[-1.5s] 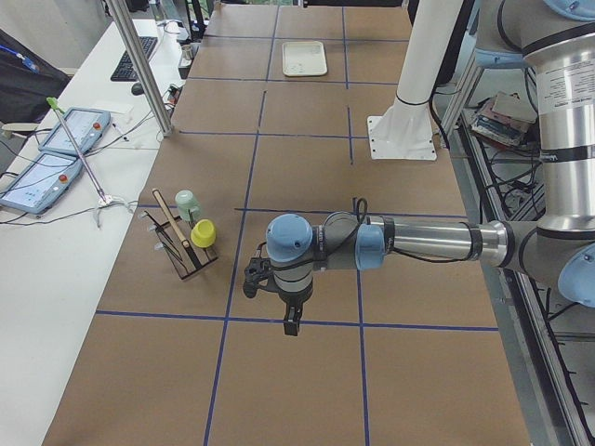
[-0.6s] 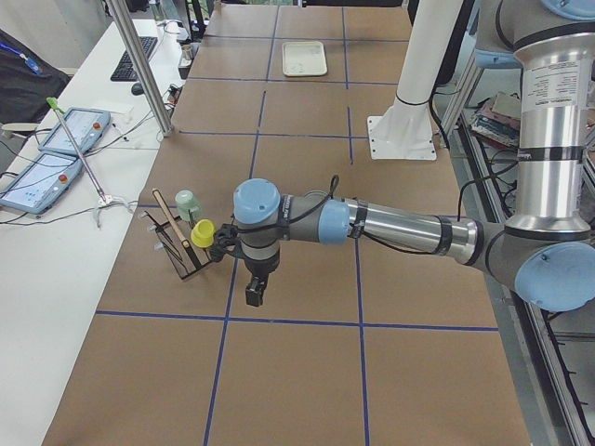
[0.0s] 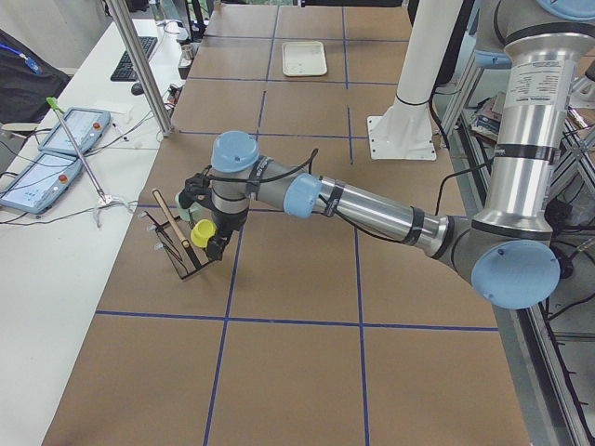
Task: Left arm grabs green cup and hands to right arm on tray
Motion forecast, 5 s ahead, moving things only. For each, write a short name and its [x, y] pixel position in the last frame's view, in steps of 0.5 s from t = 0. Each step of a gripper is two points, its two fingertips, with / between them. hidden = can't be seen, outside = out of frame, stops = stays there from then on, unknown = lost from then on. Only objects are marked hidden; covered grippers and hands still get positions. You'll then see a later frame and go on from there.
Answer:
pale green cup: [188, 205] [188, 205] [188, 205] [189, 206] [190, 206] [190, 207] [191, 201] [192, 185] [192, 169] [213, 156] [238, 142]
robot's left gripper: [219, 258]/[235, 231] [201, 209]/[219, 189] [189, 193]/[204, 175] [176, 206]/[192, 190] [177, 210]/[193, 194] [181, 210]/[196, 194] [184, 209]/[196, 196] [180, 201]/[191, 188] [187, 174]/[197, 160] [212, 155]/[218, 140] [243, 151]/[244, 134]
robot's right gripper: [302, 9]/[300, 1] [302, 9]/[300, 1] [302, 9]/[300, 1] [302, 9]/[300, 1] [302, 9]/[300, 1] [302, 9]/[300, 2] [302, 10]/[300, 2] [302, 10]/[300, 2] [302, 9]/[300, 1] [296, 11]/[293, 3] [281, 23]/[279, 18]

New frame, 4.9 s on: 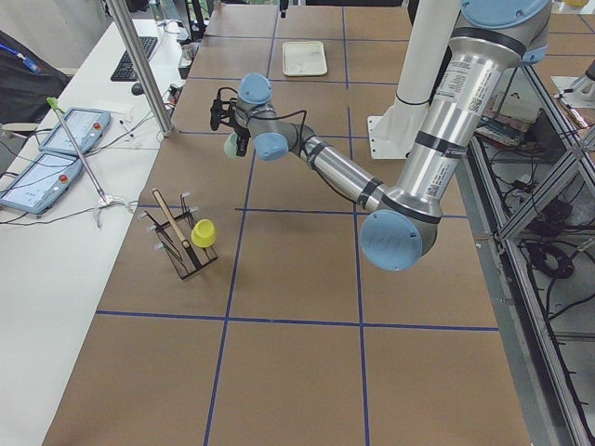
pale green cup: [234, 145] [257, 126] [281, 106] [299, 90] [313, 79] [324, 70] stops
robot's left gripper: [239, 153]/[241, 136] [264, 139]/[262, 121] [289, 120]/[286, 102] [311, 97]/[310, 79] [324, 81]/[324, 63] [328, 73]/[327, 55] stops
robot's right gripper: [283, 20]/[281, 14] [280, 34]/[281, 36] [296, 40]/[296, 50] [312, 44]/[312, 61] [314, 37]/[315, 57] [319, 40]/[320, 60] [324, 40]/[325, 60] [324, 40]/[325, 60] [326, 43]/[327, 61] [327, 48]/[327, 57] [327, 48]/[328, 55]

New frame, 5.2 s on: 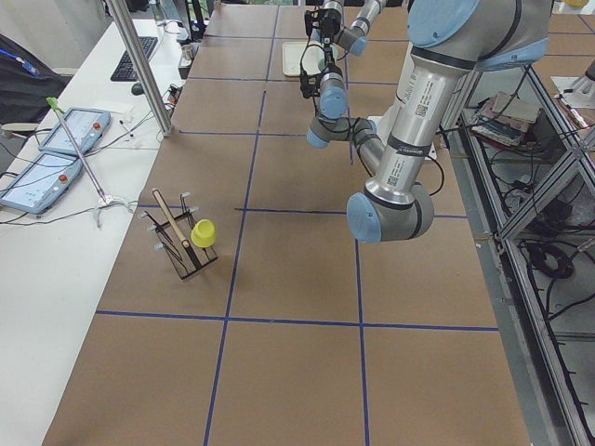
pale green cup: [326, 68] [324, 68] [322, 68] [318, 69] [307, 77] [298, 70] [292, 49] [292, 39] [294, 33] [298, 41] [303, 51]
robot's left gripper: [331, 69]/[329, 52] [327, 73]/[324, 49] [306, 83]/[302, 58] [280, 110]/[274, 86] [270, 153]/[267, 131] [274, 177]/[277, 161] [270, 208]/[279, 191] [266, 266]/[276, 239] [287, 302]/[295, 270] stops
robot's right gripper: [327, 52]/[327, 53] [327, 52]/[327, 53] [328, 51]/[328, 52] [316, 65]/[316, 66] [301, 89]/[301, 89] [297, 73]/[298, 72] [292, 53]/[292, 52] [294, 36]/[294, 35] [296, 36]/[296, 35] [296, 48]/[296, 47] [304, 55]/[303, 54]

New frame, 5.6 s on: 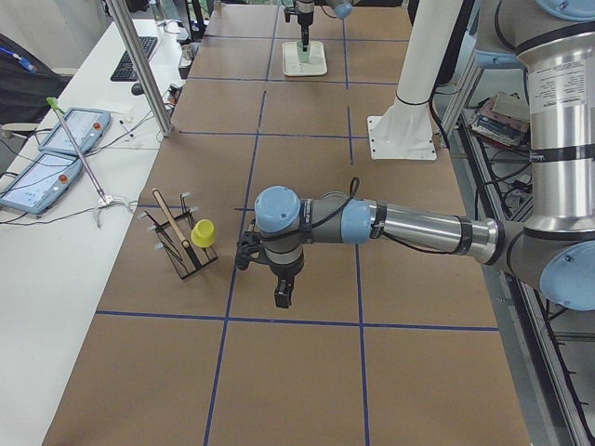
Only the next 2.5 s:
robot's left gripper: [287, 303]/[294, 271] [287, 303]/[294, 271] [290, 309]/[297, 277] [295, 315]/[300, 282] stops
robot's right gripper: [304, 52]/[303, 44] [305, 24]/[301, 15] [316, 7]/outside stops

